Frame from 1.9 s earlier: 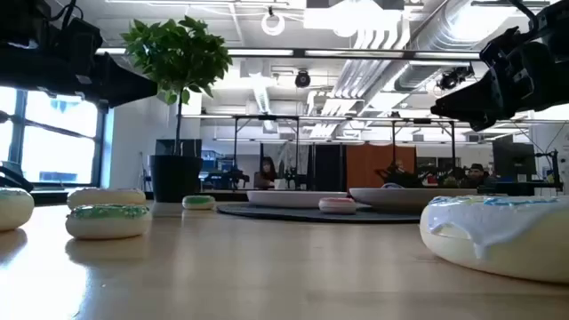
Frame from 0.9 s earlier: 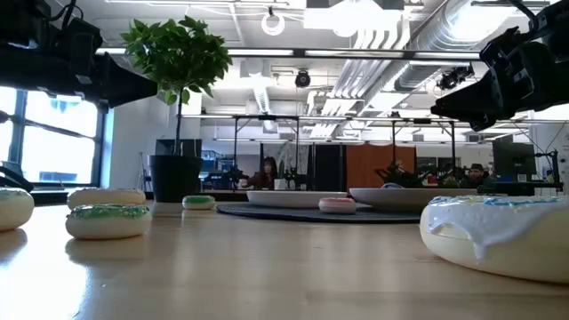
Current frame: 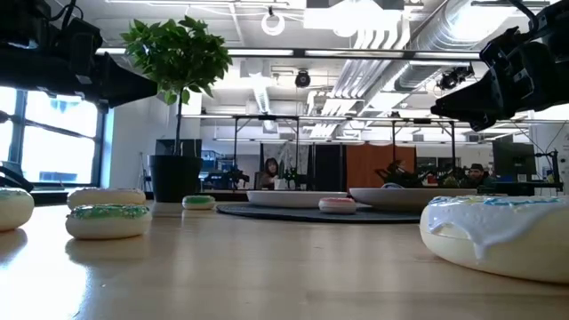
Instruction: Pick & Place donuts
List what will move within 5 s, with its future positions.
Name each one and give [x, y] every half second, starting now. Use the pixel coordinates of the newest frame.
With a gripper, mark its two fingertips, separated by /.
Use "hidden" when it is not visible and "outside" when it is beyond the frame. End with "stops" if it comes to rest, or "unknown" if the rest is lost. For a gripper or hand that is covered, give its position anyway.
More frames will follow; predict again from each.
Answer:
small pink-frosted donut: [337, 205] [337, 205] [337, 205] [337, 205] [337, 205] [335, 206] [333, 206] [326, 189] [313, 148] [317, 188] hidden
robot's left gripper: [157, 92]/[158, 88] [157, 93]/[157, 87] [156, 93]/[154, 85] [151, 89]/[145, 78] [154, 90]/[150, 79] [152, 46]/[147, 34] [151, 46]/[146, 34] [147, 59]/[143, 45] [151, 47]/[147, 34] [162, 69]/[159, 59] [173, 79]/[173, 72]
robot's right gripper: [437, 105]/[432, 111] [437, 105]/[432, 111] [435, 102]/[430, 106] [431, 79]/[426, 85] [390, 82]/[385, 87] [343, 174]/[340, 174] [336, 217]/[334, 214] [319, 173]/[319, 173] [306, 148]/[306, 148] [310, 187]/[312, 187] [302, 173]/[309, 172]

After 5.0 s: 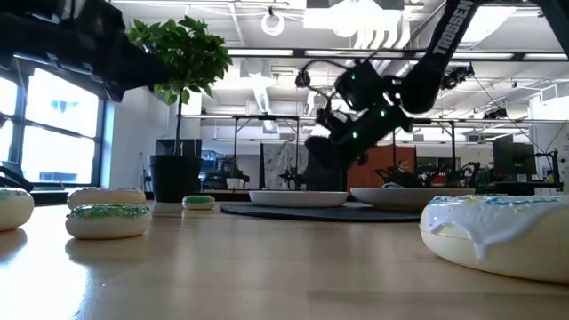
small green-frosted donut: [198, 203] [201, 203] [204, 203] [207, 203] [256, 165] [296, 162] hidden hidden hidden hidden hidden
round dark placemat: [353, 212] [353, 212] [354, 212] [354, 212] [374, 212] [374, 212] [373, 212] [373, 212] [372, 212] [360, 213] [358, 213]
small white plate: [299, 199] [299, 199] [299, 199] [300, 199] [314, 199] [314, 199] [314, 199] [314, 199] [314, 199] [308, 199] [307, 199]
large beige plate: [415, 199] [415, 199] [416, 199] [416, 199] [430, 199] stops
robot's left gripper: [173, 79]/[173, 72] [188, 163]/[190, 161] [193, 196]/[194, 196] [203, 209]/[203, 212] [257, 159]/[257, 159] [296, 158]/[296, 158] [303, 179]/[309, 181] [305, 178]/[313, 180] [297, 138]/[302, 138] [227, 131]/[220, 123] [168, 183]/[141, 178]
robot's right gripper: [302, 173]/[309, 172] [304, 124]/[310, 125] [311, 128]/[316, 129] [315, 132]/[320, 134] [316, 134]/[322, 136] [351, 155]/[357, 155] [363, 181]/[367, 184] [374, 195]/[379, 199] [375, 220]/[380, 222] [345, 191]/[349, 198] [291, 132]/[296, 137]

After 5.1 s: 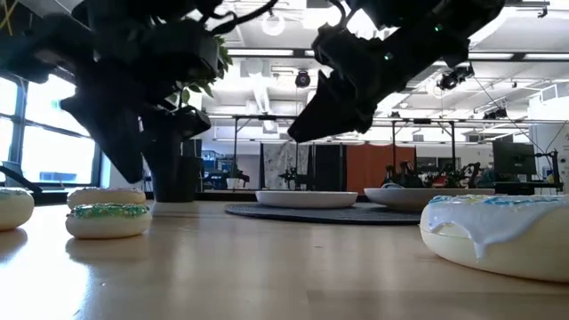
green donut with sprinkles: [108, 221] [118, 214] [162, 185] [209, 186] [256, 187] [282, 181] [295, 170] [301, 165] [283, 183] hidden hidden
robot's left gripper: [164, 184]/[134, 177] [145, 223]/[115, 224] [199, 160]/[198, 160] [276, 153]/[276, 153] [276, 190]/[277, 190] [274, 187]/[281, 189] [292, 170]/[299, 170] [299, 161]/[305, 160] [282, 167]/[288, 169] [270, 168]/[274, 171] [288, 164]/[291, 165]
robot's right gripper: [291, 134]/[296, 139] [301, 147]/[305, 150] [307, 148]/[310, 152] [378, 182]/[378, 184] [397, 183]/[396, 185] [452, 172]/[444, 176] [346, 126]/[353, 122] [318, 119]/[323, 119] [297, 165]/[302, 163] [327, 125]/[328, 124] [467, 139]/[460, 140]

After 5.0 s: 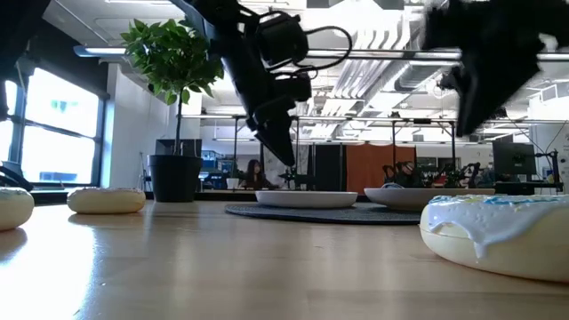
small pale donut: hidden hidden hidden [340, 153] [339, 165] [336, 186] [335, 191] stops
robot's left gripper: [288, 164]/[291, 165] [289, 164]/[293, 165] [278, 163]/[280, 168] [252, 164]/[255, 171] [243, 161]/[245, 170] [250, 160]/[253, 169] [266, 168]/[270, 172] [272, 173]/[276, 170] [294, 165]/[298, 159] [315, 153]/[318, 145] [314, 153]/[318, 146]
robot's right gripper: [467, 139]/[460, 140] [528, 220]/[522, 216] [446, 157]/[445, 157] [333, 108]/[334, 108] [332, 186]/[334, 186] [329, 189]/[333, 189] [332, 179]/[338, 179] [380, 141]/[382, 148] [531, 194]/[515, 198] outside/[553, 223] outside

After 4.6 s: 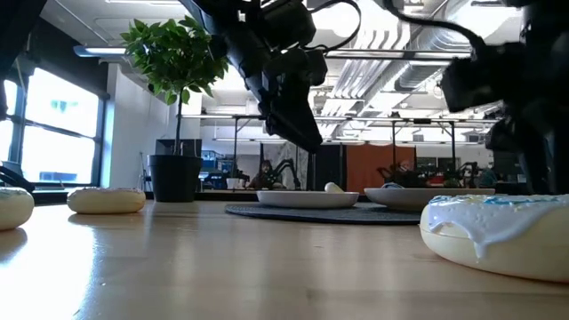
small pink swirl donut: hidden hidden hidden hidden [461, 183] [360, 156] [352, 157] [338, 154] [309, 178] hidden hidden
robot's left gripper: [315, 153]/[318, 145] [314, 153]/[318, 146] [322, 148]/[327, 140] [362, 108]/[368, 98] [368, 97]/[375, 86] [363, 104]/[371, 95] [360, 108]/[368, 100] [286, 124]/[295, 123] [261, 74]/[268, 71] [257, 80]/[264, 78] [251, 84]/[257, 83]
robot's right gripper: [564, 207]/[546, 211] outside outside outside [444, 159]/[443, 159] [354, 145]/[354, 145] [353, 149]/[353, 149] [340, 143]/[340, 143] [304, 170]/[304, 170] [292, 181]/[294, 181] [295, 164]/[302, 164]

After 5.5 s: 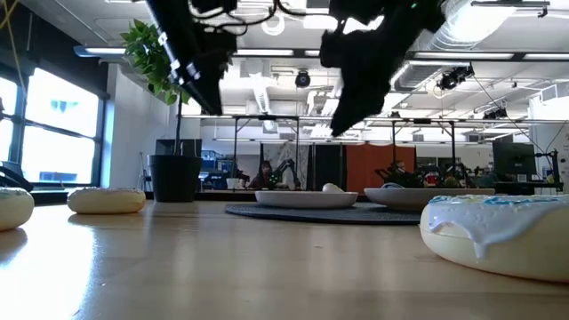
large white-iced donut: [512, 237] [512, 237] [511, 238] [487, 202] [449, 141] [425, 160] [409, 188] [407, 188] [404, 188] [406, 193] [406, 194]
robot's left gripper: [214, 114]/[221, 115] [208, 131]/[212, 131] [208, 130]/[212, 130] [220, 127]/[224, 123] [222, 125]/[225, 122] [222, 125]/[225, 122] [222, 125]/[225, 122] [222, 125]/[225, 122] [222, 125]/[225, 122] [222, 125]/[225, 122] [230, 120]/[234, 116]
robot's right gripper: [334, 128]/[335, 134] [451, 110]/[435, 128] [521, 219]/[497, 224] [510, 217]/[507, 218] [462, 125]/[461, 125] [440, 157]/[441, 157] [421, 187]/[424, 188] [422, 190]/[425, 190] [414, 186]/[417, 187] [415, 188]/[424, 189] [377, 146]/[387, 154]

